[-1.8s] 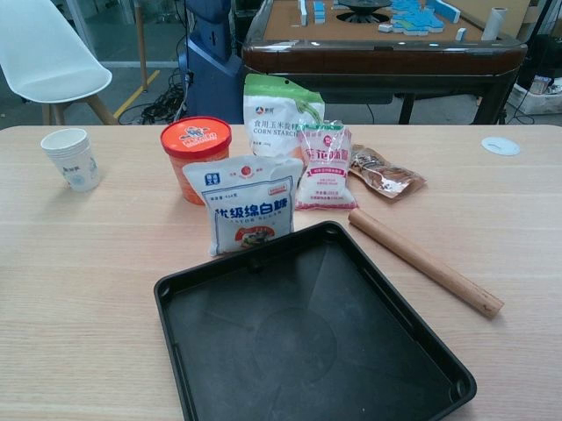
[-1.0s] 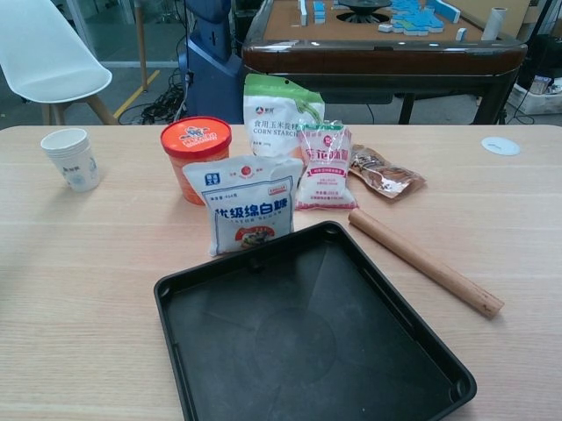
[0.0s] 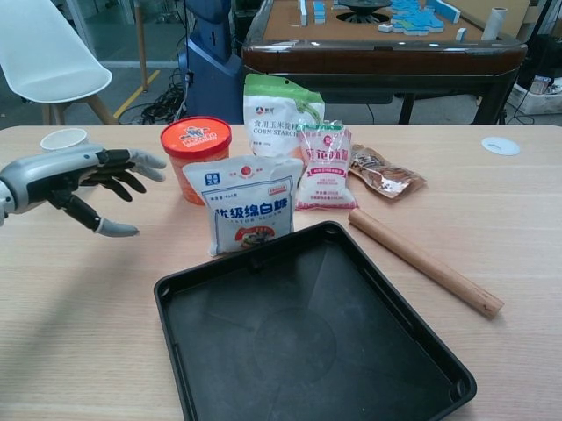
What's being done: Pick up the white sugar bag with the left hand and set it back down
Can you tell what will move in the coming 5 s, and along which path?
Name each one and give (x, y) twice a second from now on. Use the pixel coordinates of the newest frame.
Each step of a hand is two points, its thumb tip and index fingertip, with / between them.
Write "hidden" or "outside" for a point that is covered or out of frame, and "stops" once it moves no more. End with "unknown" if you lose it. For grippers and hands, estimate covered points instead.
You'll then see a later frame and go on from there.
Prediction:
white sugar bag: (249, 205) (249, 205) (249, 205) (250, 207) (246, 203) (230, 178) (219, 175) (216, 188) (210, 211) (190, 225) (185, 231)
left robot hand: (138, 232)/(165, 164) (191, 236)/(216, 170) (228, 237)/(245, 181) (252, 237)/(262, 191) (256, 226)/(258, 187) (239, 202)/(238, 160) (220, 203)/(233, 155) (206, 197)/(239, 170) (197, 211)/(238, 194) (182, 223)/(222, 216) (178, 228)/(218, 222)

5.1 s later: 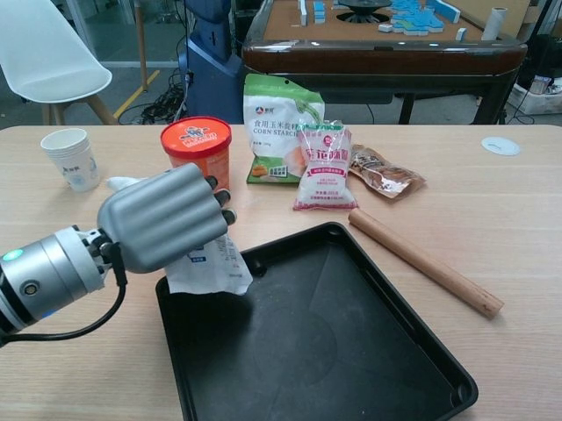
white sugar bag: (185, 232) (205, 198) (213, 179) (213, 190) (218, 198) (223, 202) (227, 208) (227, 211) stops
left robot hand: (178, 228)/(218, 223) (201, 212)/(224, 182) (218, 203)/(222, 157) (220, 212)/(221, 168) (223, 213)/(235, 162) (228, 208)/(241, 158) (228, 208)/(244, 155) (223, 204)/(243, 154) (204, 168)/(225, 116) (142, 108)/(161, 56) outside

